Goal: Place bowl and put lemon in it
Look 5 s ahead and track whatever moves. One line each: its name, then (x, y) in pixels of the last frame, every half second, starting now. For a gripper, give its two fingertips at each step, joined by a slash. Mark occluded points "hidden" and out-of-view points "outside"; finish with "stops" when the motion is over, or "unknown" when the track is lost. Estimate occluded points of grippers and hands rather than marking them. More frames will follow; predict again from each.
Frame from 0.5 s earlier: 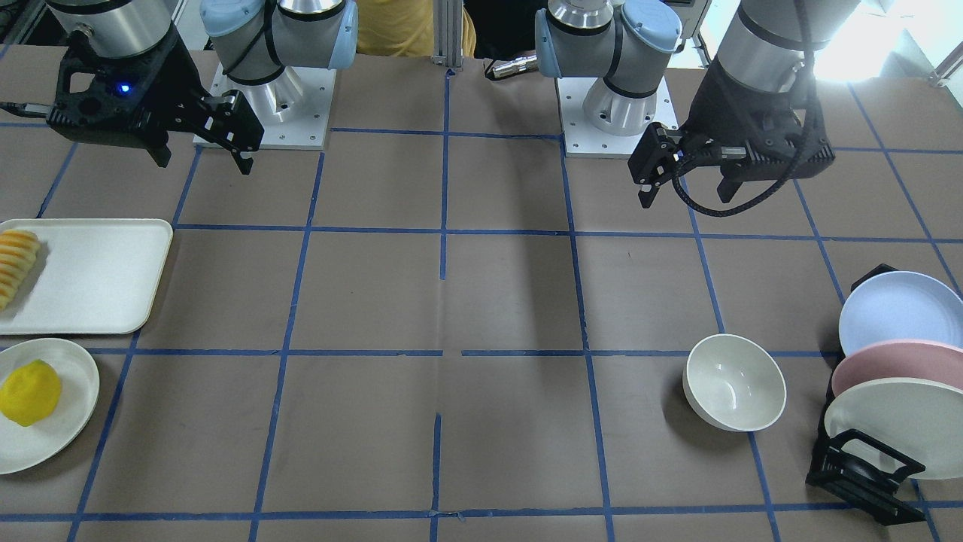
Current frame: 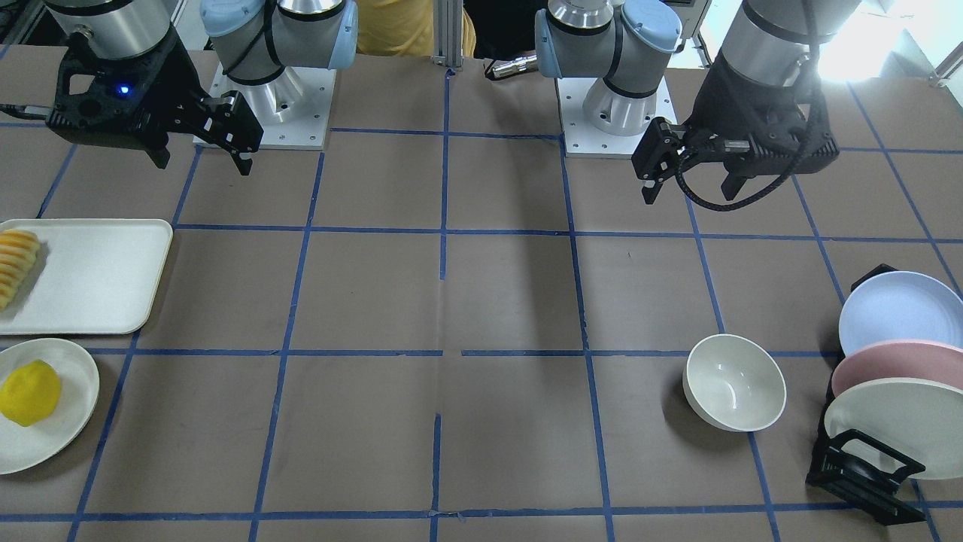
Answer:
white bowl: (734, 382) (734, 382) (734, 382) (730, 382) (727, 382) (715, 380) (620, 357) (532, 337) (477, 335) (447, 335) (440, 337)
yellow lemon: (29, 393) (29, 393) (29, 393) (29, 393) (29, 393) (28, 393) (24, 395) (30, 389) (77, 350) (172, 328) (307, 319)
robot's left gripper: (722, 197)/(650, 200) (768, 252)/(704, 253) (809, 327)/(751, 332) (790, 360)/(736, 362) (772, 362)/(738, 361) (758, 369)/(757, 369) (722, 355)/(722, 355) (565, 330)/(565, 330) (509, 324)/(509, 324) (483, 328)/(483, 328) (548, 317)/(505, 319)
robot's right gripper: (248, 169)/(174, 162) (240, 176)/(165, 168) (187, 231)/(112, 226) (69, 305)/outside (62, 367)/outside (50, 382)/outside (61, 390)/outside (50, 386)/(7, 390) (75, 352)/(32, 350) (214, 325)/(173, 322) (340, 310)/(299, 308)

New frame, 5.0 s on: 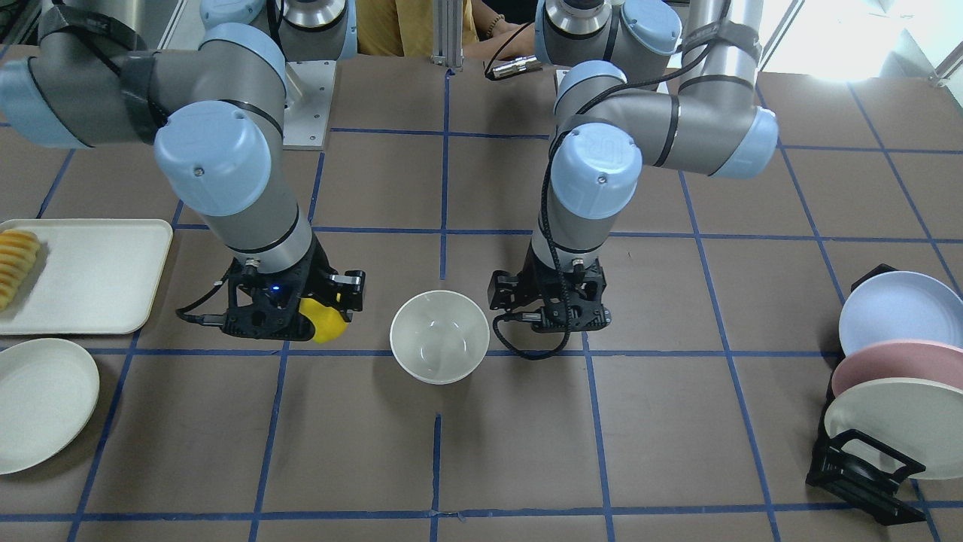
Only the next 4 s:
yellow lemon: (319, 318) (363, 327) (407, 335) (440, 342) stops
robot's left gripper: (559, 314)/(512, 316) (697, 283)/(630, 279) (751, 243)/(680, 243) (730, 218)/(658, 218) (688, 179)/(615, 177) (704, 203)/(631, 203) (699, 210)/(626, 211) (695, 208)/(622, 209) (696, 195)/(621, 194)
robot's right gripper: (347, 311)/(306, 309) (428, 323)/(390, 325) (461, 336)/(425, 337) (459, 340)/(424, 341) (461, 342)/(414, 343) (425, 335)/(364, 333) (333, 264)/(264, 258) (294, 206)/(224, 198) (286, 185)/(214, 181)

